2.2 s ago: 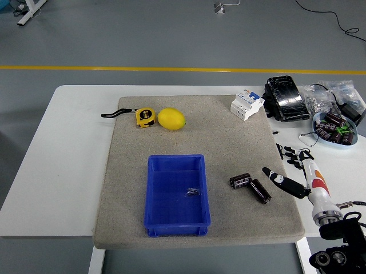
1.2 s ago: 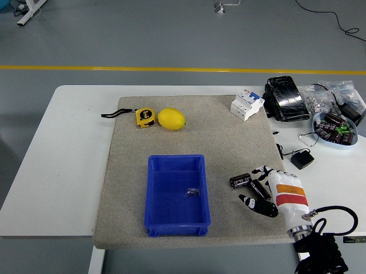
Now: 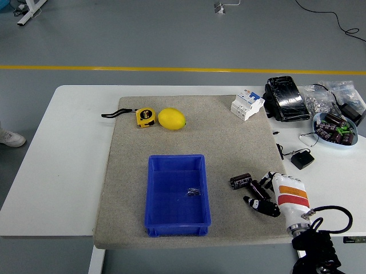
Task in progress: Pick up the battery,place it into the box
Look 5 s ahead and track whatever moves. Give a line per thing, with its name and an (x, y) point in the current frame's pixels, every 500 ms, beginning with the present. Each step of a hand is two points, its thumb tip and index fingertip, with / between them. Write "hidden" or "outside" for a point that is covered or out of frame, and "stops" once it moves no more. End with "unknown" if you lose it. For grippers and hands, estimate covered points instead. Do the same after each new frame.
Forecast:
long black cylindrical battery: (260, 191) (259, 191) (261, 189) (261, 186) (260, 184) (261, 183) (267, 182) (272, 184) (271, 185) stops
white and black robot hand: (245, 198)/(261, 183) (246, 193)/(260, 183) (251, 191)/(261, 181) (251, 188)/(260, 177) (250, 185)/(258, 174) (250, 183)/(257, 172) (255, 182)/(264, 171) (258, 184)/(266, 173) (257, 187)/(267, 176) (254, 193)/(268, 178) (260, 194)/(272, 178)

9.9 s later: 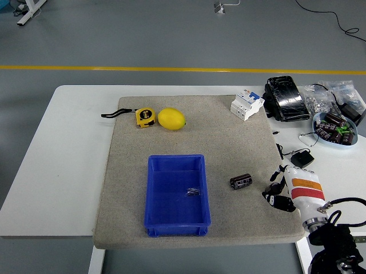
long black cylindrical battery: (273, 190) (272, 186) (264, 177) (244, 169) (207, 166) (170, 174) (180, 186) (185, 187) stops
white and black robot hand: (263, 194)/(272, 180) (261, 190)/(269, 176) (254, 183)/(262, 167) (235, 176)/(241, 159) (198, 172)/(204, 155) (169, 180)/(171, 160) (164, 181)/(167, 143) (192, 177)/(190, 140) (220, 188)/(211, 161) (231, 185)/(219, 163) (235, 189)/(224, 169)

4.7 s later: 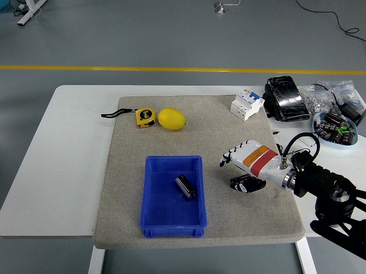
short black cylindrical battery: (241, 182) (241, 182) (241, 182) (240, 180) (241, 181) (241, 182) (238, 181) (226, 170) (196, 166) (179, 181) (171, 197)
white and black robot hand: (232, 186)/(221, 165) (237, 191)/(226, 172) (241, 188)/(231, 173) (240, 185)/(234, 176) (241, 186)/(235, 177) (241, 187)/(235, 178) (239, 187)/(232, 177) (228, 176)/(219, 166) (200, 172)/(189, 160) (184, 186)/(164, 173) (176, 190)/(146, 172)

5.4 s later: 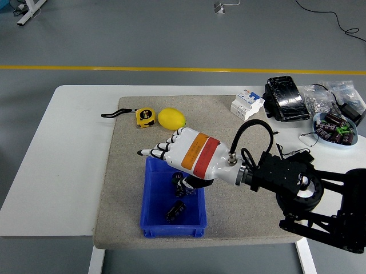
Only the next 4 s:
long black cylindrical battery: (179, 185) (157, 188) (180, 187) (175, 187) (172, 187) (167, 187) (168, 187) (176, 187) (174, 187)
short black cylindrical battery: (176, 211) (184, 217) (172, 210) (180, 215) (178, 213) (177, 213) (182, 216) (174, 211) (181, 216)
white and black robot hand: (181, 182)/(139, 153) (192, 122)/(184, 63) (250, 105)/(244, 82) (307, 108)/(286, 95) (328, 110)/(309, 106) (338, 110)/(320, 105) (344, 104)/(325, 99) (340, 103)/(321, 99) (329, 106)/(312, 101)

